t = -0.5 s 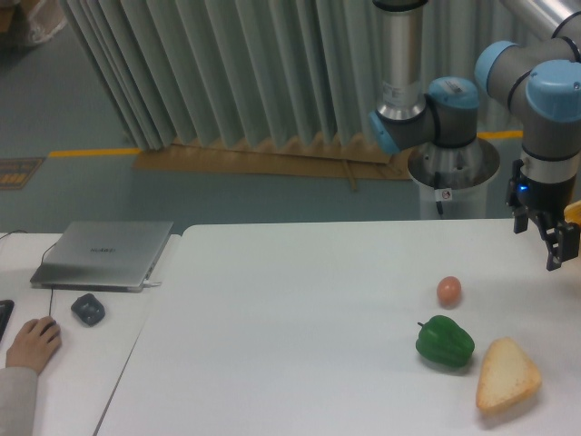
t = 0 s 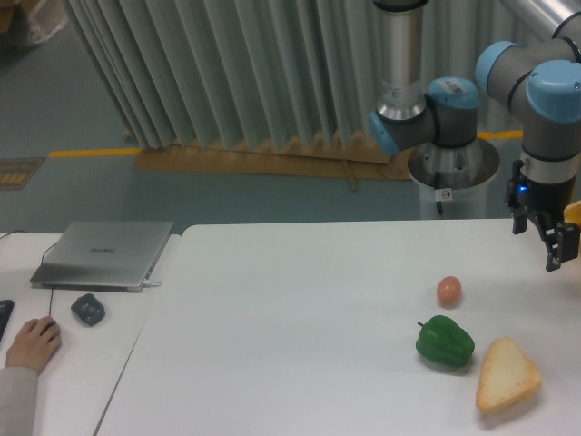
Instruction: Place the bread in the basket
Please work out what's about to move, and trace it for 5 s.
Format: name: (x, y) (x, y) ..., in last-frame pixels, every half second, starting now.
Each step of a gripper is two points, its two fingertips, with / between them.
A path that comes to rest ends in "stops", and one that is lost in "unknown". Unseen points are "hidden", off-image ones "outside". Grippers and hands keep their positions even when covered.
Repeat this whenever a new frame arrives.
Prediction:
gripper: (552, 266)/(520, 233) (553, 275)/(510, 247) (541, 290)/(491, 268) (551, 309)/(497, 291) (547, 331)/(493, 314) (547, 351)/(493, 336) (540, 366)/(488, 349) (530, 375)/(481, 358) (528, 383)/(479, 364) (520, 381)/(486, 368) (506, 377)/(497, 374)

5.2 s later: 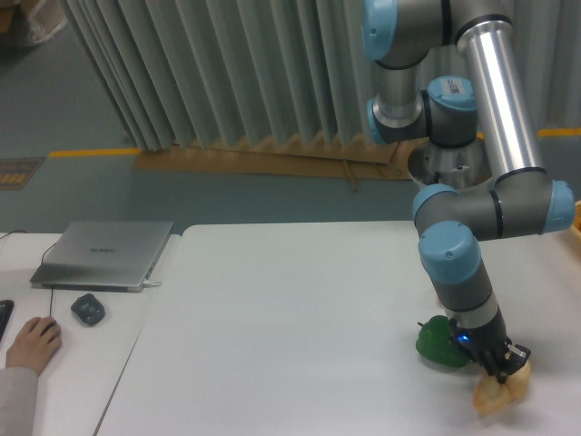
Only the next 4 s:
triangular bread slice: (501, 383) (511, 345) (536, 306) (559, 283) hidden hidden hidden hidden hidden
gripper: (506, 377)/(497, 374) (506, 350)/(496, 346) (543, 294)/(535, 288) outside outside outside outside outside outside

